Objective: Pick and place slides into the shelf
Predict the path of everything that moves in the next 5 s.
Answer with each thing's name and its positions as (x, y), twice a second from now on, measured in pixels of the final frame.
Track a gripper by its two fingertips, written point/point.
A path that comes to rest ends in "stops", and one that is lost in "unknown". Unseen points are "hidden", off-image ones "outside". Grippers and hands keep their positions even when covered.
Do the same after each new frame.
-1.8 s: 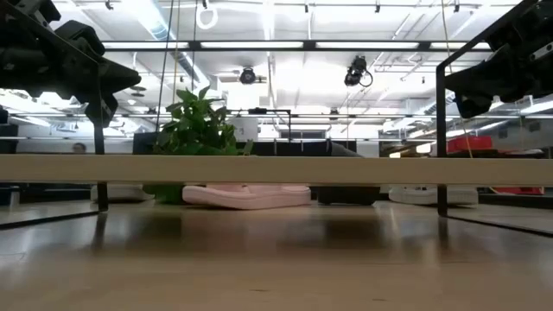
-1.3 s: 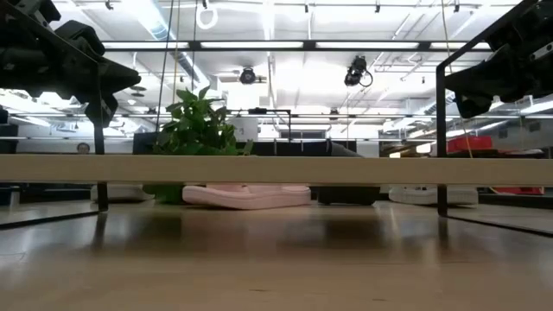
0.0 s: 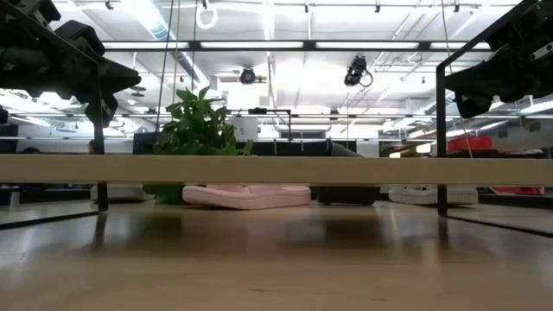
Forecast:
robot's left gripper: (140, 81)/(138, 76) (140, 80)/(138, 77) (140, 80)/(138, 77) (140, 81)/(138, 76) (140, 80)/(138, 77) (140, 81)/(138, 77) (141, 82)/(139, 78) (142, 71)/(141, 69) (157, 7)/(157, 5) outside outside
robot's right gripper: (441, 83)/(440, 84) (441, 83)/(440, 84) (441, 83)/(440, 84) (441, 83)/(440, 84) (441, 83)/(440, 84) (441, 82)/(440, 84) (437, 83)/(436, 84) (435, 66)/(434, 68) (437, 15)/(436, 16) outside outside

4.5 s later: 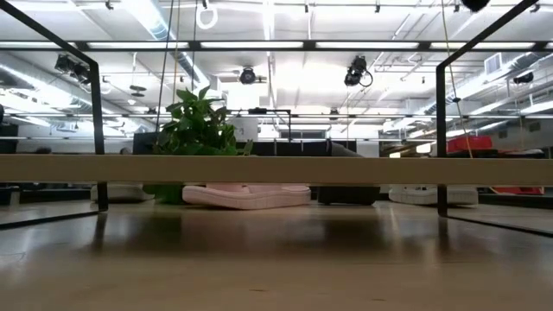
white slide sandal: (432, 187) (432, 187) (432, 187) (432, 187) (432, 187) (432, 187) (432, 187) (432, 187) (431, 175) (422, 121) (403, 66)
robot's left gripper: outside outside outside outside (154, 11)/(154, 10) (149, 15)/(149, 14) stops
robot's right gripper: outside outside (430, 18)/(431, 21) (403, 74)/(403, 77) (409, 113)/(409, 119) (428, 158)/(423, 151) (432, 177)/(427, 166) (428, 189)/(426, 177) (426, 184)/(426, 183) (416, 126)/(416, 126) (395, 81)/(395, 81)

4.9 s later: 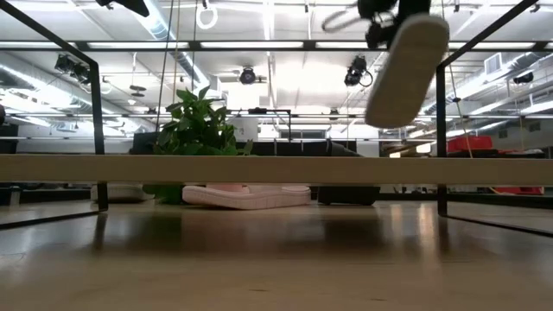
white slide sandal: (407, 72) (386, 41) (352, 28) (347, 24) (391, 38) (434, 64) (446, 71) (451, 72) (455, 72) (459, 75) (464, 85)
robot's right gripper: (401, 89)/(401, 89) (385, 64)/(386, 64) (359, 45)/(359, 46) (355, 41)/(355, 42) (380, 50)/(380, 50) (411, 100)/(411, 99) (425, 109)/(425, 109) (426, 109)/(426, 109) (426, 111)/(426, 110) (429, 116)/(429, 116) (426, 122)/(425, 122)

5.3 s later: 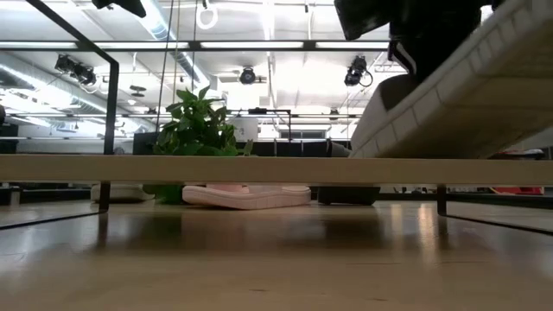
white slide sandal: (470, 97) (472, 98) (464, 82) (458, 76) (460, 79) (467, 118) (470, 126) (469, 129) stops
robot's right gripper: (432, 124)/(428, 123) (429, 124)/(426, 123) (428, 116)/(427, 115) (419, 104)/(419, 104) (418, 103)/(418, 102) (421, 134)/(420, 133) (444, 139)/(435, 132) (458, 116)/(440, 113) (449, 113)/(442, 108) (450, 113)/(446, 109) (460, 111)/(448, 104)

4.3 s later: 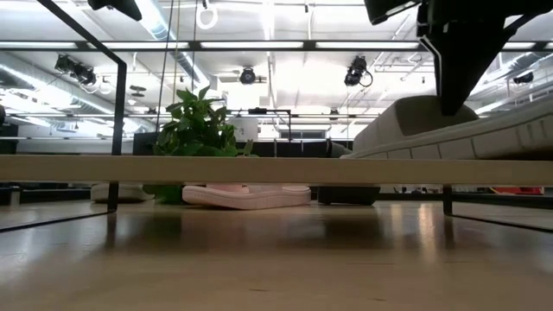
robot's left gripper: (140, 20)/(140, 18) (140, 20)/(140, 18) (139, 21)/(139, 19) (133, 22)/(133, 20) (128, 24)/(128, 21) (121, 84)/(121, 82) (139, 111)/(140, 110) (152, 127)/(155, 124) (143, 136)/(145, 134) (139, 126)/(139, 125) (120, 135)/(121, 136)
robot's right gripper: (448, 112)/(444, 108) (453, 114)/(446, 108) (462, 99)/(445, 96) (477, 97)/(456, 97) (494, 76)/(465, 86) (436, 8)/(419, 36) outside/(394, 23) outside/(390, 21) outside/(384, 23) outside/(383, 23) outside/(378, 23)

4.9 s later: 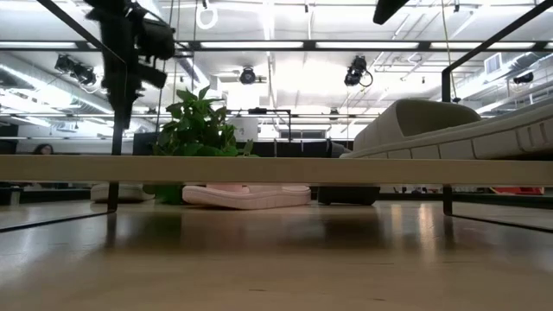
robot's left gripper: (126, 129)/(127, 129) (104, 155)/(103, 157) (129, 153)/(128, 155) (140, 151)/(141, 154) (126, 159)/(126, 164) (127, 162)/(127, 169) (125, 175)/(125, 182) (124, 173)/(124, 180) (134, 158)/(133, 166) (141, 166)/(140, 177) (139, 177)/(137, 185)
robot's right gripper: outside/(378, 23) (377, 4)/(375, 27) (379, 6)/(377, 31) outside/(384, 29) outside/(387, 28) outside/(387, 29) outside/(387, 29) outside/(388, 30) (388, 4)/(383, 34) stops

